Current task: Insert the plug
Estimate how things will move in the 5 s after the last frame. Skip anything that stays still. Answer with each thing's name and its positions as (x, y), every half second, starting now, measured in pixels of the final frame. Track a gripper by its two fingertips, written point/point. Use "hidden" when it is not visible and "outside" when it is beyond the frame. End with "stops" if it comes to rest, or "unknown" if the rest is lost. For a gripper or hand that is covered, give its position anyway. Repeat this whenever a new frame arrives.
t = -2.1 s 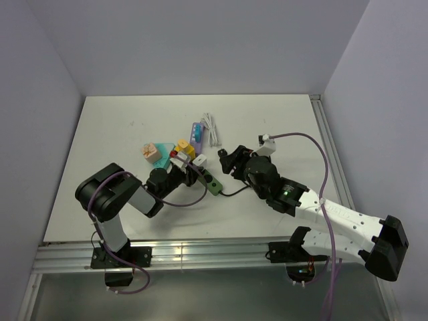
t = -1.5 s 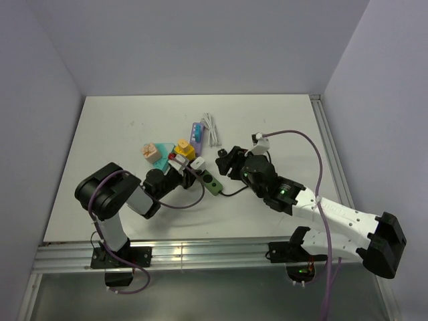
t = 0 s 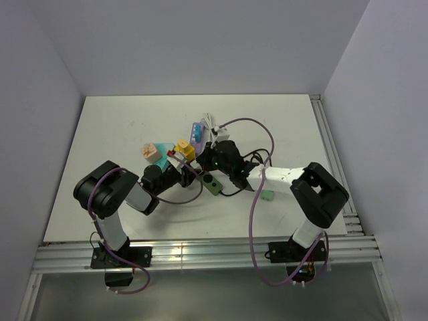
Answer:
robot's right gripper: (198, 159)/(198, 159) (200, 148)/(200, 148) (201, 161)/(201, 161) (201, 150)/(201, 150) (202, 152)/(202, 152) (201, 152)/(201, 152) (202, 154)/(202, 154) (202, 154)/(202, 154) (201, 154)/(201, 154) (201, 154)/(201, 154) (201, 162)/(201, 162)

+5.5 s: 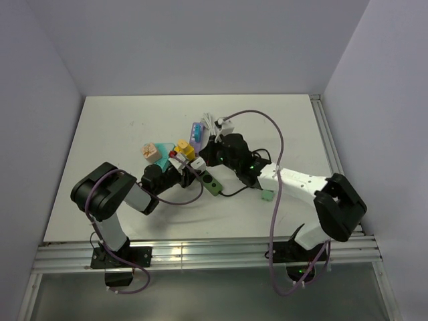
robot's right gripper: (200, 153)/(200, 153) (205, 175)/(205, 175) (202, 160)/(202, 160) (200, 159)/(200, 159) (203, 158)/(203, 158) (201, 151)/(201, 151) (201, 162)/(201, 162) (201, 143)/(201, 143) (201, 164)/(201, 164) (204, 169)/(204, 169) (208, 162)/(208, 162)

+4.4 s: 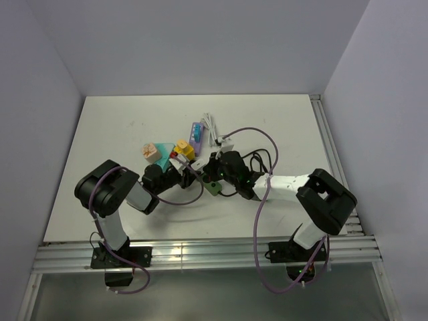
small mint green plug: hidden hidden hidden hidden hidden hidden hidden hidden (218, 173) (214, 178) (213, 185)
robot's left gripper: (197, 167)/(201, 172) (191, 160)/(204, 175) (186, 166)/(199, 181) (183, 162)/(197, 176) (181, 163)/(195, 176) (176, 165)/(192, 176) (176, 166)/(191, 178) (181, 169)/(194, 184) (194, 186)/(204, 205) (200, 186)/(208, 207) (202, 181)/(210, 201)
robot's right gripper: (204, 168)/(204, 168) (207, 166)/(207, 166) (223, 168)/(230, 168) (254, 185)/(267, 191) (262, 190)/(275, 198) (260, 191)/(272, 196) (260, 192)/(269, 197) (236, 185)/(246, 189) (216, 172)/(225, 177) (211, 174)/(219, 180) (209, 180)/(216, 185)

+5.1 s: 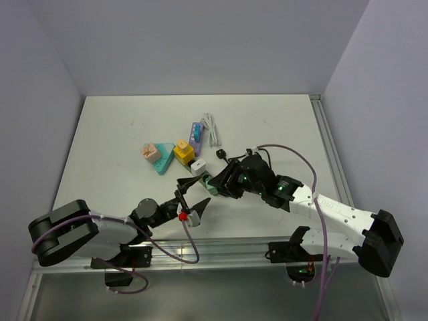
small mint green plug: (213, 187) (211, 188) (211, 186) (210, 183) (208, 180) (207, 173) (208, 175) stops
robot's left gripper: (202, 177)/(211, 197) (207, 182)/(211, 193) (206, 179)/(211, 190) (206, 176)/(211, 186) (204, 175)/(210, 185) (204, 167)/(211, 175) (206, 171)/(213, 177) (204, 178)/(212, 184) (205, 173)/(213, 178) stops
robot's right gripper: (209, 182)/(216, 188) (207, 183)/(213, 189) (205, 180)/(215, 189) (209, 173)/(220, 184) (214, 171)/(227, 177) (219, 171)/(231, 173) (220, 170)/(232, 169) (217, 173)/(228, 171) (213, 176)/(223, 174) (208, 174)/(217, 171) (208, 174)/(214, 171)

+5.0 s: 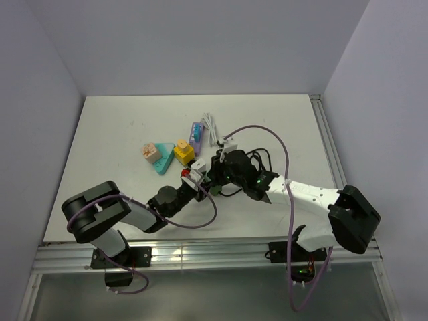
robot's right gripper: (208, 174)/(215, 171) (207, 176)/(213, 173) (207, 174)/(213, 171) (207, 171)/(213, 168) (207, 171)/(212, 168) (207, 170)/(212, 167) (206, 170)/(212, 167) (206, 171)/(212, 168) (206, 171)/(211, 168) (198, 169)/(208, 164) (202, 162)/(202, 162)

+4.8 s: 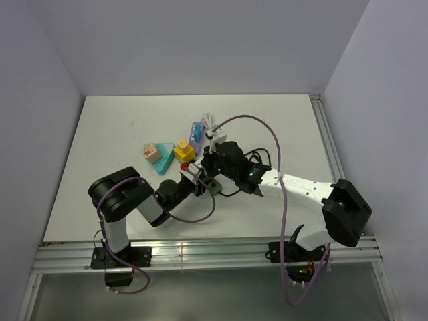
robot's left gripper: (205, 170)/(212, 176) (204, 172)/(211, 177) (204, 172)/(211, 178) (204, 172)/(211, 178) (204, 174)/(210, 179) (204, 173)/(211, 179) (204, 173)/(211, 178) (201, 175)/(212, 185) (195, 171)/(211, 185) (168, 161)/(188, 168) (159, 181)/(176, 178)
robot's right gripper: (201, 162)/(201, 162) (207, 170)/(207, 170) (207, 173)/(207, 173) (209, 166)/(209, 166) (210, 172)/(210, 172) (208, 159)/(208, 159) (210, 170)/(210, 170) (211, 171)/(211, 171) (213, 166)/(214, 166) (225, 178)/(240, 174) (241, 180)/(253, 179)

